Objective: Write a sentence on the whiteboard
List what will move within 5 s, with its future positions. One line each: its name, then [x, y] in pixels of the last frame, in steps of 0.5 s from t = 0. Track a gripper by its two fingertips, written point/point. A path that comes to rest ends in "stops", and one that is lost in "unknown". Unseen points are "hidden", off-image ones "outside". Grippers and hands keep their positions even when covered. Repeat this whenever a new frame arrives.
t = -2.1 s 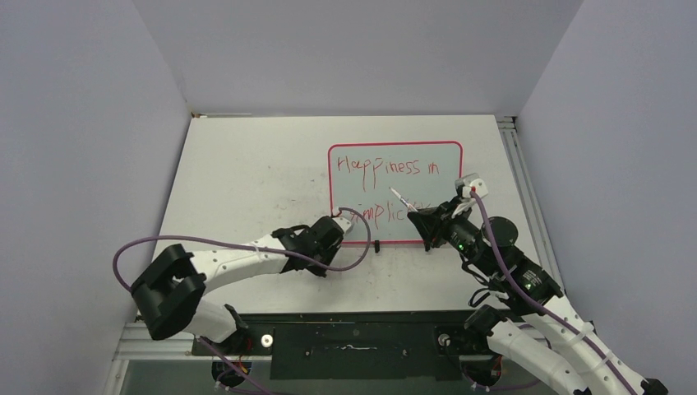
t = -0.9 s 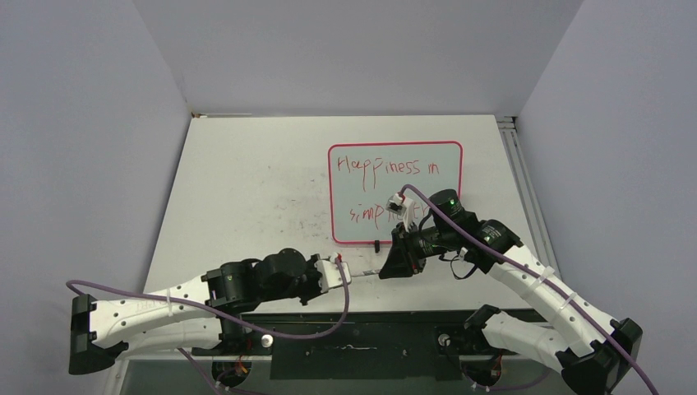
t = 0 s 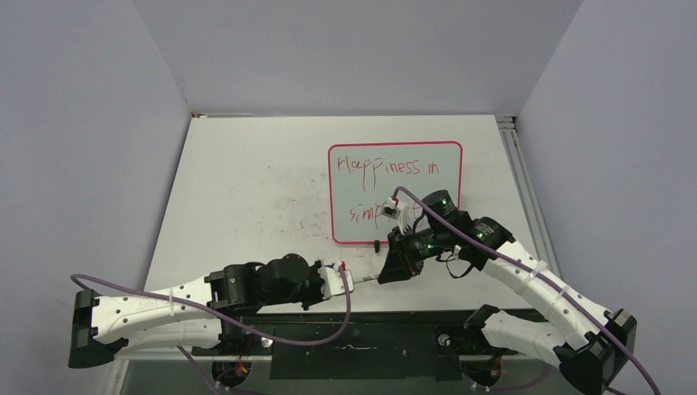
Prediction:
white marker pen: [368, 279] [368, 279] [367, 279] [366, 280] [364, 282] [360, 285] [357, 287] [353, 287] [348, 284] [365, 263] [378, 250]
red marker cap: hidden hidden hidden hidden hidden hidden hidden hidden [326, 286] [278, 290] hidden
robot's left gripper: [336, 284]/[337, 288] [337, 285]/[338, 289] [337, 286]/[338, 289] [337, 286]/[338, 289] [339, 287]/[340, 290] [340, 288]/[340, 291] [339, 288]/[339, 291] [339, 274]/[342, 288] [314, 234]/[330, 250] [300, 244]/[319, 248] [274, 274]/[294, 270]
robot's right gripper: [379, 280]/[381, 277] [378, 281]/[380, 278] [378, 281]/[380, 278] [377, 282]/[378, 279] [374, 283]/[375, 281] [368, 288]/[370, 285] [366, 289]/[367, 287] [365, 289]/[367, 287] [362, 285]/[364, 283] [370, 266]/[372, 264] [382, 255]/[385, 253]

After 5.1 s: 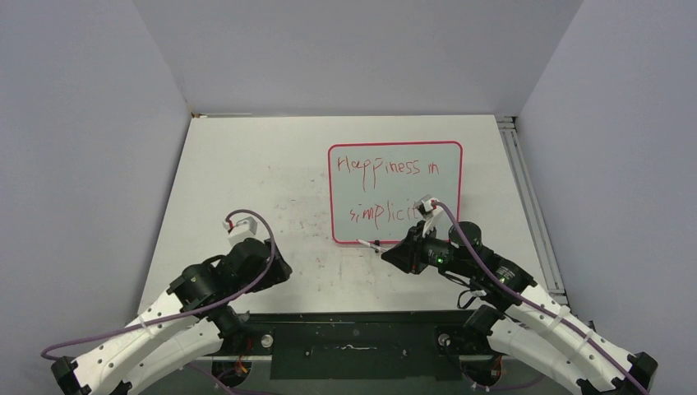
red marker cap: hidden hidden hidden [257, 284] [256, 283] [258, 278] [260, 276] [261, 276] [272, 275] [308, 256] [350, 270]
robot's left gripper: [267, 276]/[289, 269] [257, 282]/[275, 264] [251, 294]/[267, 273] [248, 292]/[263, 275] [248, 284]/[260, 272] [256, 266]/[266, 261] [250, 272]/[264, 267] [257, 276]/[263, 274] [272, 272]/[275, 272] [314, 245]/[316, 246] [346, 271]/[347, 274]
robot's right gripper: [383, 254]/[386, 252] [387, 252]/[390, 250] [388, 252]/[390, 249] [388, 250]/[390, 247] [388, 250]/[391, 247] [388, 249]/[391, 246] [390, 248]/[392, 245] [393, 244]/[396, 242] [390, 245]/[393, 243] [386, 253]/[389, 251] [388, 262]/[389, 260]

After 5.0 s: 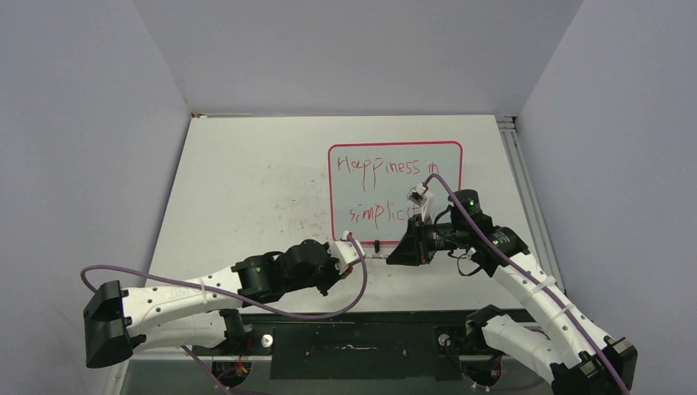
white marker pen: [383, 258] [381, 278] [381, 279] [381, 280] [380, 281] [378, 284] [374, 286] [372, 286] [370, 288] [368, 288] [368, 281]
robot's left gripper: [346, 270]/[347, 272] [350, 280]/[351, 283] [351, 285]/[352, 288] [351, 285]/[352, 288] [351, 288]/[352, 291] [351, 288]/[351, 291] [354, 288]/[354, 291] [349, 287]/[350, 291] [348, 288]/[348, 291] [349, 288]/[349, 291] [362, 280]/[362, 284]
robot's right gripper: [388, 260]/[389, 259] [388, 280]/[389, 278] [388, 282]/[390, 280] [387, 283]/[389, 282] [386, 284]/[388, 282] [384, 286]/[386, 284] [378, 287]/[379, 285] [373, 289]/[374, 287] [371, 290]/[373, 289] [370, 291]/[372, 290] [369, 285]/[371, 283]

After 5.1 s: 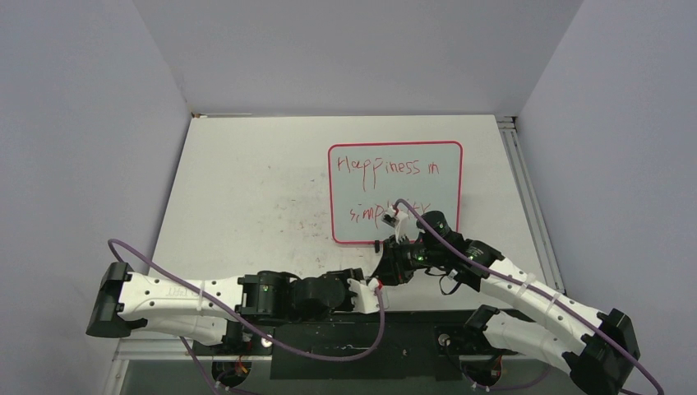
white marker pen: [368, 278] [371, 248] [362, 235] [362, 235] [361, 234] [360, 232] [360, 230] [361, 229] [366, 251] [372, 274] [372, 276]
red marker cap: hidden [350, 244] [342, 228] [340, 229] [340, 228] [340, 226] [341, 222] [342, 220] [348, 242] [354, 264] [354, 266]
robot's left gripper: [358, 275]/[360, 285] [320, 224]/[344, 246] [319, 208]/[338, 214] [333, 214]/[340, 217] [338, 215]/[340, 216] [340, 214]/[342, 215] [345, 209]/[346, 210] [319, 210]/[339, 216] [264, 190]/[292, 191] [250, 193]/[282, 193] [223, 192]/[258, 186]
robot's right gripper: [369, 281]/[371, 279] [372, 248]/[375, 246] [367, 238]/[367, 236] [366, 241]/[366, 238] [366, 240]/[366, 238] [365, 238]/[366, 236] [367, 235]/[367, 233] [372, 235]/[374, 234] [364, 273]/[367, 271] [365, 273]/[386, 265] [409, 209]/[441, 209]

